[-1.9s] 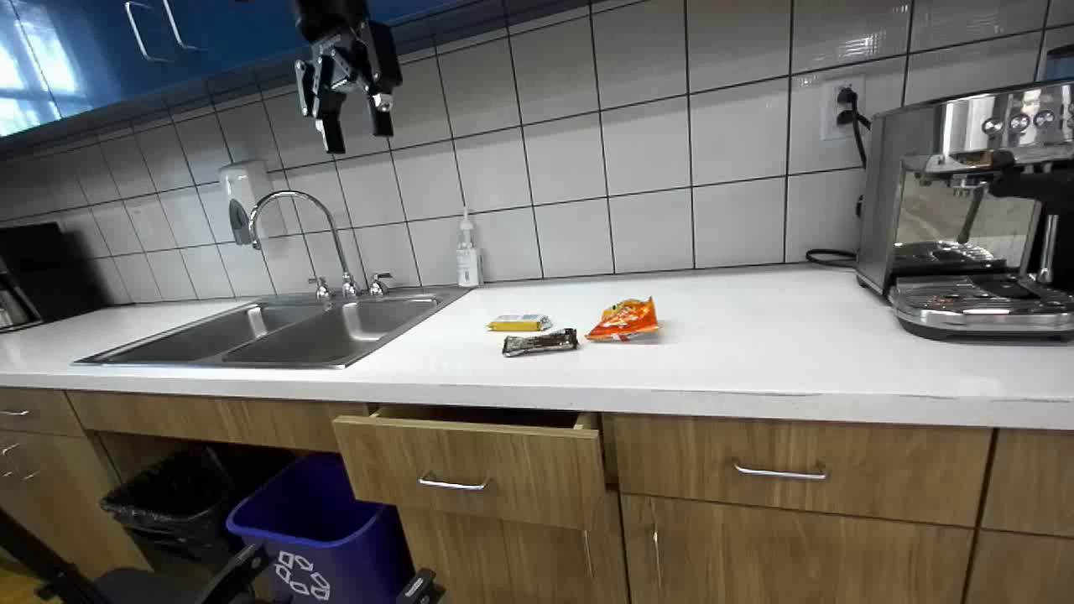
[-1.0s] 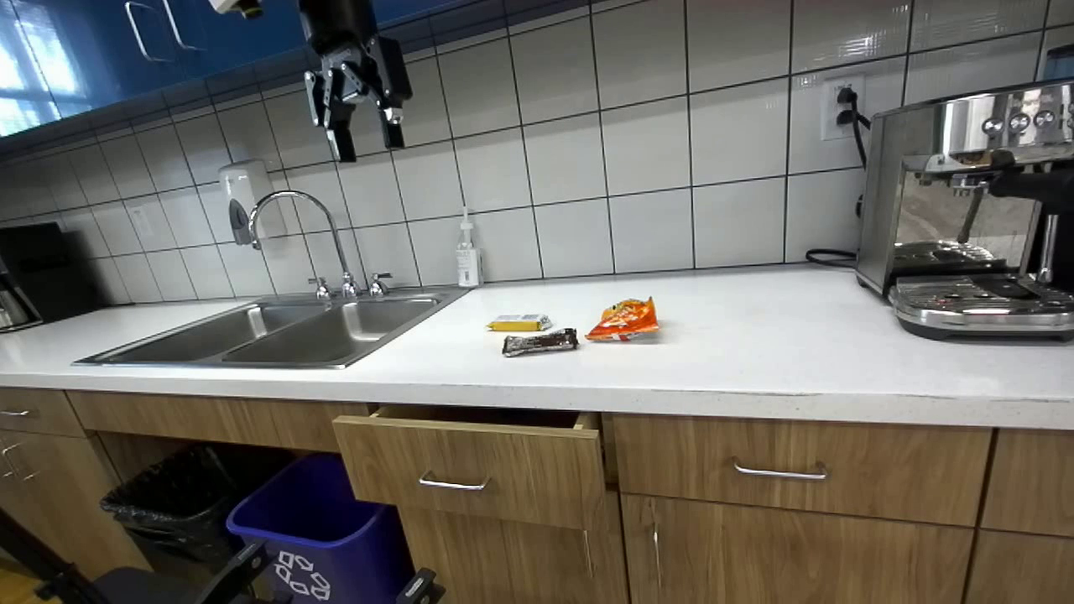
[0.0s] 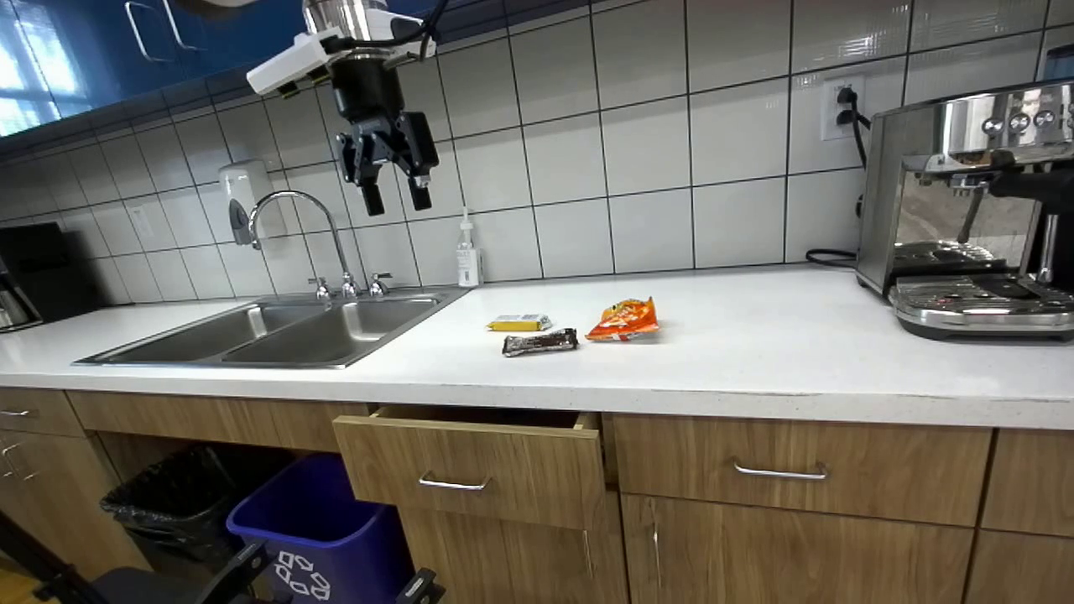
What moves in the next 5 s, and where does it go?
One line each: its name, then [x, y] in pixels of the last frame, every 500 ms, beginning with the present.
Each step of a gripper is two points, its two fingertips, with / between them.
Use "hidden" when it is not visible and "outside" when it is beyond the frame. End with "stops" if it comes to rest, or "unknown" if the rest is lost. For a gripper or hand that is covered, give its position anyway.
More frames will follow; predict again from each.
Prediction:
gripper: [426, 209]/[380, 215] [429, 240]/[383, 243] [433, 271]/[387, 273] [441, 292]/[392, 293] [454, 322]/[403, 322] [461, 353]/[408, 352] [468, 373]/[414, 374] [477, 386]/[424, 388] [480, 394]/[428, 396] [482, 400]/[431, 402] [487, 410]/[437, 411]

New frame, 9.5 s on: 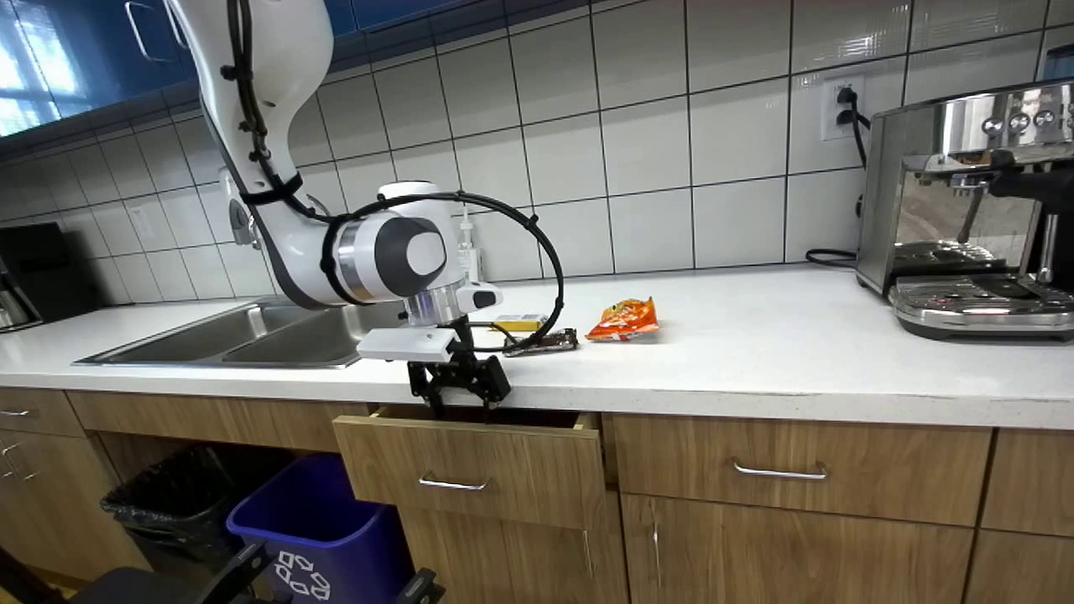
wooden drawer with metal handle: [472, 463] [472, 463] [472, 463] [472, 463] [471, 463] [470, 466] [467, 470] [462, 477] [457, 485] [450, 495] [443, 502]
gripper: [491, 423]/[441, 421] [490, 423]/[441, 421] [489, 423]/[440, 420] [488, 422]/[438, 422] [488, 423]/[437, 423] [485, 426]/[434, 427] [480, 431]/[428, 432] [471, 440]/[419, 440] [460, 452]/[407, 451] [446, 468]/[391, 466] [434, 482]/[377, 479]

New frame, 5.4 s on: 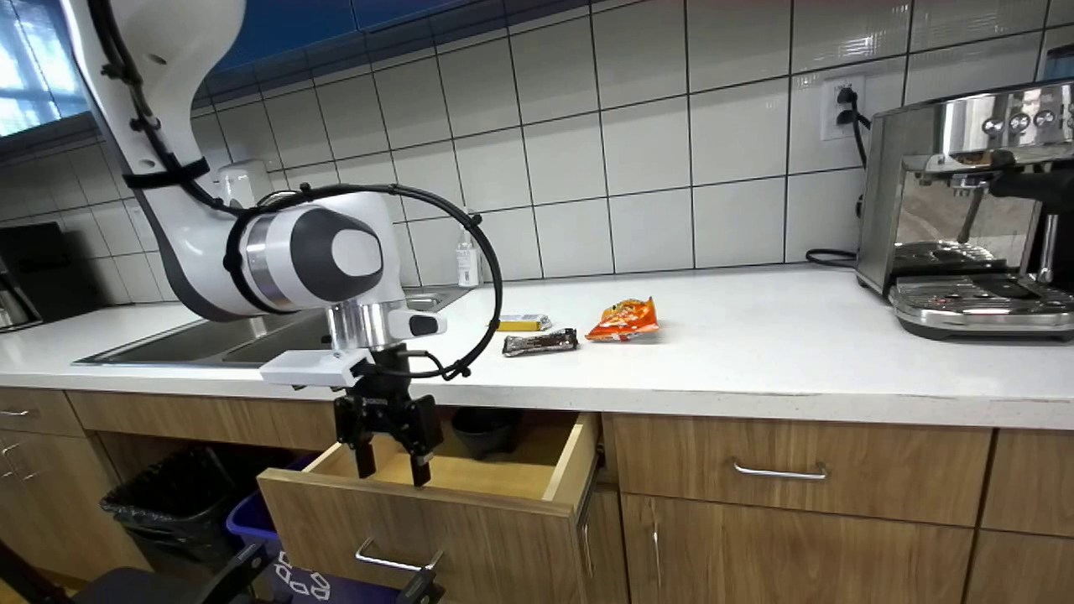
gripper: [422, 481]/[368, 475] [408, 442]/[359, 435] [419, 382]/[373, 378] [456, 326]/[412, 324] [494, 314]/[453, 311] [526, 317]/[487, 311] [543, 322]/[508, 315] [552, 329]/[520, 321] [556, 341]/[526, 332] [559, 346]/[529, 337] [551, 352]/[537, 348]

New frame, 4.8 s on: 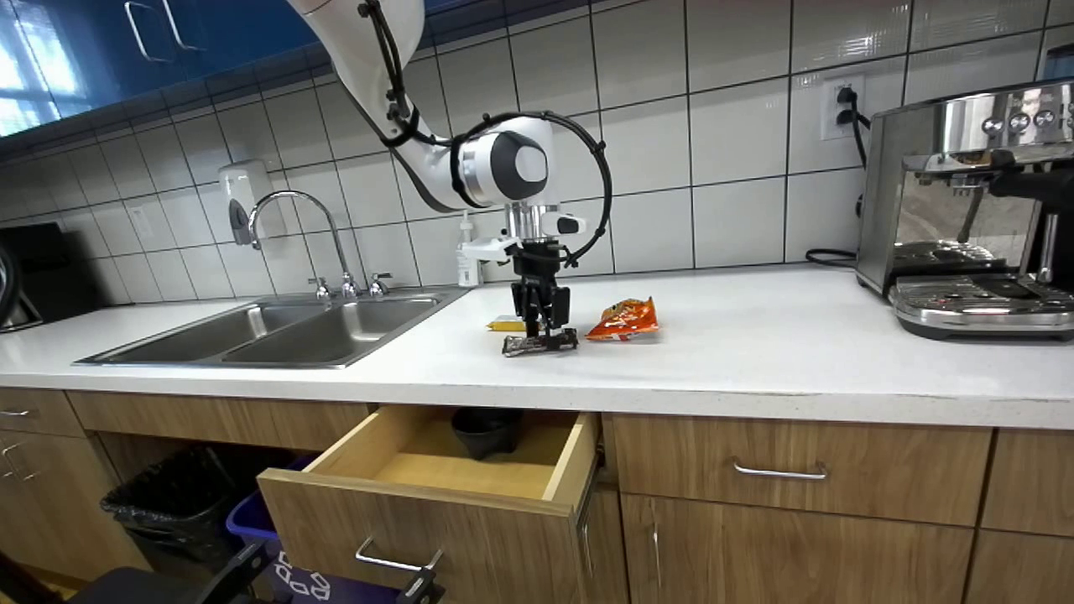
dark wrapped snack bar: [540, 342] [538, 338] [535, 333] [527, 333] [505, 340] [478, 357] [456, 387] [455, 416] [466, 431] [486, 449] [514, 477]
gripper: [555, 350]/[534, 343] [546, 351]/[541, 350] [545, 348]/[540, 347] [535, 337]/[530, 336] [515, 344]/[510, 343] [486, 365]/[481, 363] [463, 397]/[459, 395] [460, 431]/[456, 428] [472, 444]/[469, 441] [485, 455]/[483, 451] [498, 454]/[495, 449]

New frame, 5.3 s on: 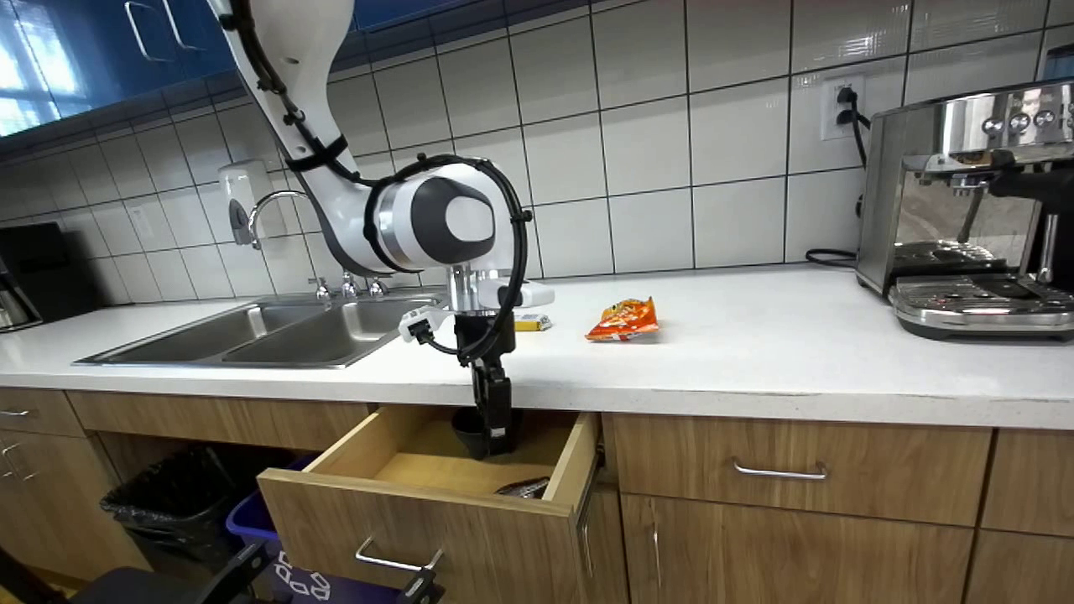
gripper: [499, 454]/[490, 441] [495, 428]/[479, 407] [484, 388]/[466, 369] [481, 349]/[462, 333] [496, 315]/[475, 302] [510, 305]/[490, 294] [519, 302]/[499, 293] [527, 304]/[508, 297] [530, 312]/[512, 304] [530, 321]/[513, 314] [531, 326]/[515, 319]

